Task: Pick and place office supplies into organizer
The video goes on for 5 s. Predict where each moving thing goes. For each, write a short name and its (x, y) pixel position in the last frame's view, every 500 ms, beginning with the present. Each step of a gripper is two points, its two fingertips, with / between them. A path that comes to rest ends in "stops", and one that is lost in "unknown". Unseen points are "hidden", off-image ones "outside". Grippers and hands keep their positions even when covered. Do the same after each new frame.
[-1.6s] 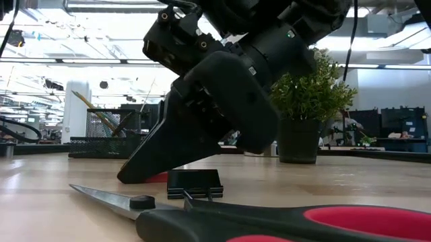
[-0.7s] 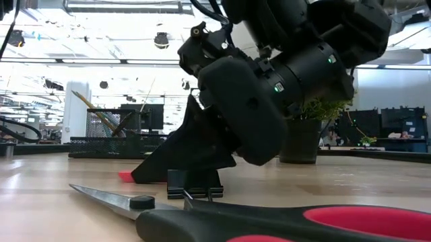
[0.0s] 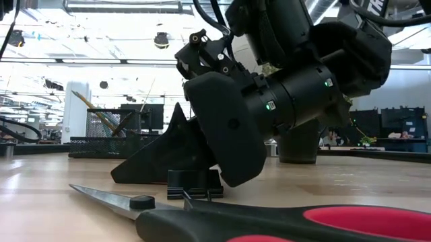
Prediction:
robot's left gripper: outside outside outside outside outside outside outside outside outside (206, 135)/(174, 134) (220, 134)/(151, 150)
robot's right gripper: (134, 233)/(143, 217) (134, 234)/(138, 225) (122, 143)/(125, 142) (105, 82)/(109, 83) (105, 125)/(110, 122) (98, 128)/(112, 121) (147, 56)/(153, 74) (285, 66)/(275, 74) outside outside outside

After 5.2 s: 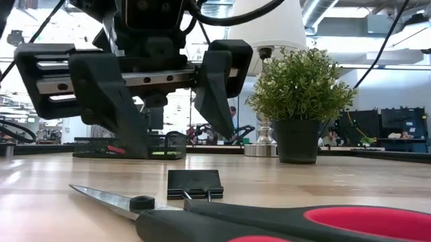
black binder clip: (195, 186) (195, 186) (200, 186) (177, 169) (154, 152) (130, 136) (109, 125) (100, 143) (95, 149) stops
robot's left gripper: (228, 131)/(155, 150) (258, 188)/(174, 205) (224, 226)/(159, 233) (214, 217)/(188, 216) (182, 174)/(168, 172) (143, 120)/(135, 123) (107, 115)/(100, 121) (107, 122)/(98, 132) (117, 112)/(110, 123) (164, 51)/(162, 54) outside
robot's right gripper: outside outside outside outside outside outside outside outside outside outside/(387, 27) outside/(399, 179)

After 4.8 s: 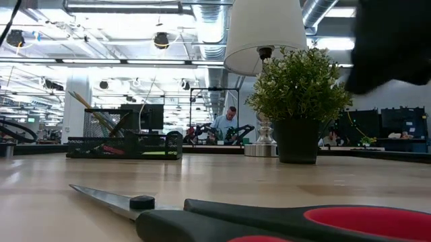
red and black scissors: (259, 218) (263, 215) (266, 212) (269, 209) (211, 174) (205, 163) (221, 163) (221, 163) (221, 163) (232, 163) (233, 163)
robot's left gripper: outside outside outside outside outside outside (101, 6)/outside (180, 80)/(177, 69) (180, 149)/(179, 153) (183, 169)/(183, 176) (183, 168)/(183, 175)
robot's right gripper: (368, 67)/(358, 94) (412, 160)/(390, 159) (402, 223)/(377, 215) (309, 182)/(307, 175) (168, 153)/(173, 151) (147, 159)/(152, 158) (175, 60)/(178, 64) outside outside outside outside

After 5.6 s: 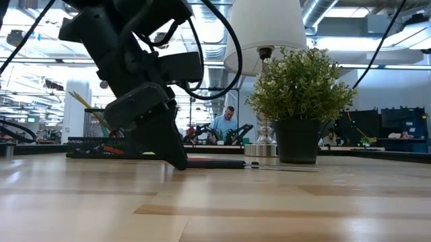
red and black scissors: (236, 164) (234, 164) (234, 164) (233, 164) (226, 162) (163, 89) (55, 111) (8, 157) (9, 157) (10, 157) (40, 159)
robot's left gripper: (183, 159)/(183, 167) (182, 152)/(182, 161) (197, 143)/(196, 150) (194, 180)/(196, 193) (189, 186)/(190, 191) (124, 103)/(124, 104) (103, 29)/(103, 29) (66, 27)/(66, 27) outside outside outside
robot's right gripper: outside outside outside outside outside outside outside outside outside/(198, 4) (133, 66)/(140, 72) (129, 57)/(136, 63)

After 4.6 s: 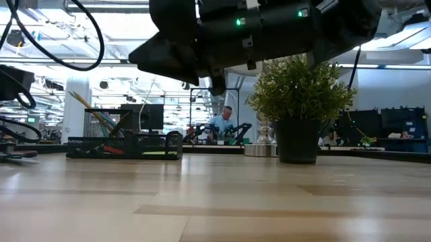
red and black scissors: (10, 157) (47, 159) (84, 162) (90, 162) (96, 162) (98, 151) (84, 94) (81, 59) (90, 66) (86, 77) (78, 80)
robot's left gripper: outside (6, 159)/outside (56, 140)/(43, 138) (68, 139)/(59, 137) (68, 175)/(60, 180) (70, 175)/(65, 179) (68, 163)/(67, 163) (91, 41)/(91, 41) (75, 74)/(75, 74) (67, 72)/(67, 72) (61, 75)/(61, 75)
robot's right gripper: (131, 61)/(138, 66) (129, 58)/(136, 63) (131, 74)/(138, 78) (141, 116)/(147, 120) (128, 161)/(135, 162) (111, 114)/(119, 118) (96, 11)/(106, 23) (93, 10)/(103, 22) (90, 32)/(100, 43) (90, 35)/(100, 45) (89, 37)/(100, 48)

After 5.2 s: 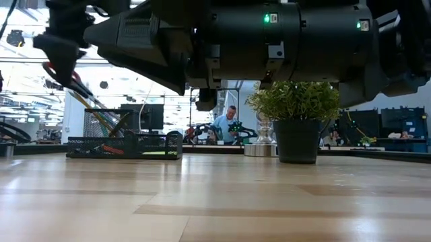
red and black scissors: (79, 89) (99, 106) stops
robot's left gripper: (63, 83)/(63, 83) (87, 95)/(85, 97) (107, 89)/(104, 95) (96, 38)/(98, 38) (89, 52)/(79, 41) (92, 65)/(85, 59) (88, 64)/(81, 57) (88, 64)/(81, 56) (75, 80)/(69, 68) (78, 84)/(73, 74) (77, 84)/(71, 74)
robot's right gripper: (90, 40)/(101, 51) (95, 52)/(104, 61) (94, 52)/(104, 61) outside (282, 26)/(278, 31) (334, 41)/(328, 47) (372, 32)/(362, 37) (393, 4)/(383, 9) (366, 36)/(360, 39) stops

